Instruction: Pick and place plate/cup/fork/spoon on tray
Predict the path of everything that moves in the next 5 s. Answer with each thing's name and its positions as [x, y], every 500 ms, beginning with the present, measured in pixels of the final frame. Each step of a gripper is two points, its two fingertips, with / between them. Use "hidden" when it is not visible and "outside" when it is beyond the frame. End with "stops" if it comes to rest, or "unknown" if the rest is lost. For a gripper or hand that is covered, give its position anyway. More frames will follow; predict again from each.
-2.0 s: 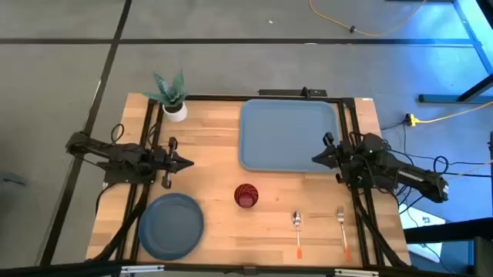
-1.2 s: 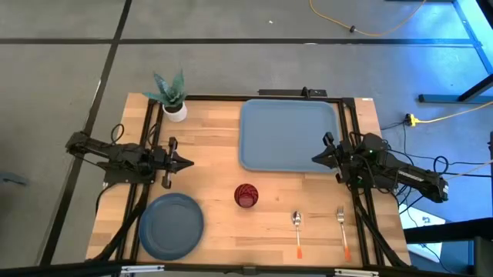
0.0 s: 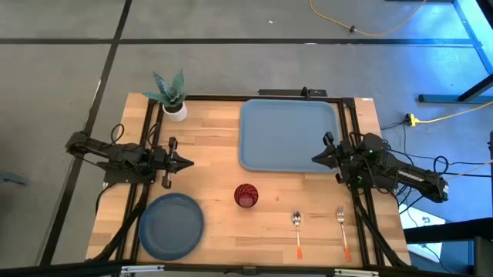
light blue tray: [289, 135] [289, 135] [289, 135] [289, 135] [289, 135] [289, 135] [289, 135] [289, 136] [288, 136] [284, 136] [270, 137]
robot's left gripper: [194, 164]/[194, 164] [192, 153]/[192, 153] [192, 136]/[192, 136] [212, 126]/[212, 126] [229, 115]/[229, 115] [232, 113]/[232, 113] [242, 128]/[244, 129] [253, 135]/[255, 137] [248, 139]/[250, 141] [238, 142]/[240, 144] [222, 141]/[223, 144]
robot's right gripper: [312, 160]/[312, 159] [311, 154]/[311, 153] [313, 146]/[313, 144] stops

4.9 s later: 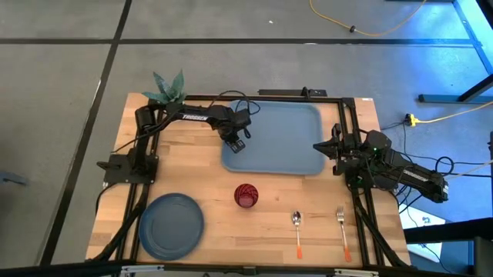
light blue tray: [273, 137] [257, 139] [253, 139] [253, 139] [253, 139] [253, 139] [253, 139] [253, 139] [253, 139] [253, 143] [252, 147]
robot's left gripper: [226, 141]/[227, 143] [209, 140]/[211, 142] [222, 129]/[224, 131] [235, 121]/[237, 124] [225, 116]/[227, 118] [220, 119]/[220, 119] [225, 126]/[225, 126] [227, 132]/[227, 132] [226, 135]/[226, 135] [224, 139]/[224, 139] [221, 147]/[221, 147]
robot's right gripper: [313, 147]/[313, 145] [313, 147]/[313, 145] [313, 147]/[313, 145] [316, 141]/[316, 140] [315, 126]/[315, 125] [294, 121]/[294, 121] [282, 126]/[282, 126] [275, 133]/[275, 133] [279, 135]/[279, 135] [278, 138]/[279, 137] [276, 143]/[276, 143]

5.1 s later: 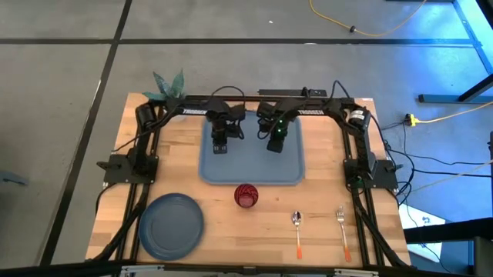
light blue tray: [252, 148] [253, 157] stops
robot's left gripper: [221, 149]/[221, 149] [221, 159]/[221, 159] [221, 157]/[221, 157] [219, 152]/[219, 152] [215, 145]/[215, 145] [210, 145]/[210, 145] [214, 145]/[214, 148] [222, 154]/[221, 156] [222, 161]/[222, 163] [209, 155]/[209, 158] [200, 155]/[200, 158]
robot's right gripper: [275, 145]/[275, 145] [275, 153]/[275, 153] [276, 158]/[276, 157] [275, 153]/[275, 153] [278, 142]/[278, 142] [280, 140]/[281, 138] [281, 141]/[281, 138] [277, 139]/[277, 136] [286, 162]/[285, 158] [257, 177]/[257, 173] [248, 188]/[249, 184]

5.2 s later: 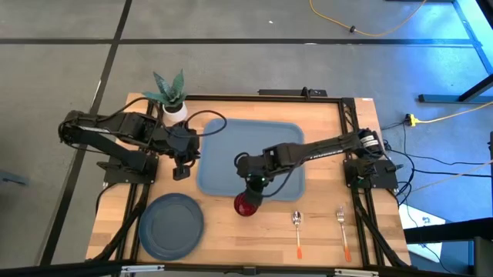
red cup: [246, 204] [246, 204] [246, 204] [248, 203] [250, 202] [263, 191] [267, 152] [272, 146] [276, 140] [279, 136] [280, 135]
robot's left gripper: [200, 155]/[200, 158] [200, 155]/[200, 158] [200, 155]/[200, 158] [200, 155]/[200, 158] [200, 155]/[200, 158] [200, 155]/[200, 158] [199, 158]/[199, 161] [207, 142]/[208, 145] [207, 133]/[208, 136] stops
robot's right gripper: [248, 191]/[249, 188] [249, 194]/[250, 190] [251, 195]/[252, 192] [250, 196]/[251, 193] [252, 197]/[252, 196] [266, 183]/[266, 182] [271, 146]/[271, 146] [283, 129]/[283, 128] stops

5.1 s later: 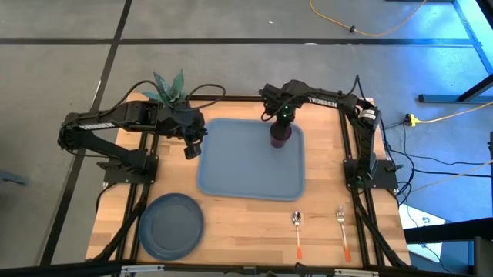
robot's left gripper: [207, 131]/[207, 134] [203, 132]/[203, 135] [204, 144]/[204, 144] [208, 160]/[208, 160] [208, 172]/[208, 172] [209, 175]/[209, 175] [205, 170]/[205, 170] [188, 175]/[188, 175] [176, 183]/[176, 184] [169, 186]/[168, 190] [172, 190]/[172, 193]
robot's right gripper: [283, 127]/[284, 125] [277, 119]/[278, 116] [264, 114]/[264, 113] [265, 112]/[265, 112] [266, 113]/[266, 112] [267, 113]/[267, 113] [274, 116]/[274, 116] [276, 139]/[276, 139] [270, 152]/[270, 151] [268, 156]/[268, 155] [268, 156]/[268, 156]

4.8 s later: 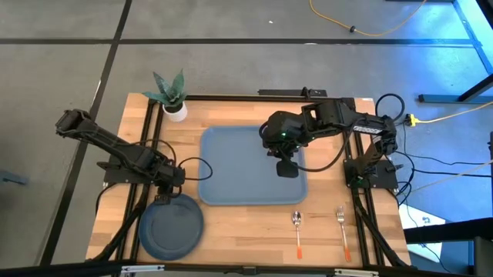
dark blue plate: [171, 226] [171, 226] [171, 227] [173, 227] [178, 227] [180, 231] [198, 212] [222, 186] [235, 176] [248, 170] [249, 171]
robot's left gripper: [172, 190]/[172, 193] [173, 189]/[173, 192] [174, 191]/[174, 194] [172, 193]/[172, 196] [177, 197]/[176, 200] [179, 199]/[179, 199] [191, 178]/[191, 178] [219, 152]/[219, 152] [236, 145]/[236, 146] [247, 143]/[247, 143] [247, 141]/[248, 143]
robot's right gripper: [268, 156]/[268, 156] [269, 156]/[269, 156] [269, 156]/[269, 156] [269, 156]/[269, 156] [269, 156]/[269, 156] [269, 156]/[269, 156] [271, 157]/[271, 156] [275, 154]/[275, 154] [280, 154]/[279, 153] stops

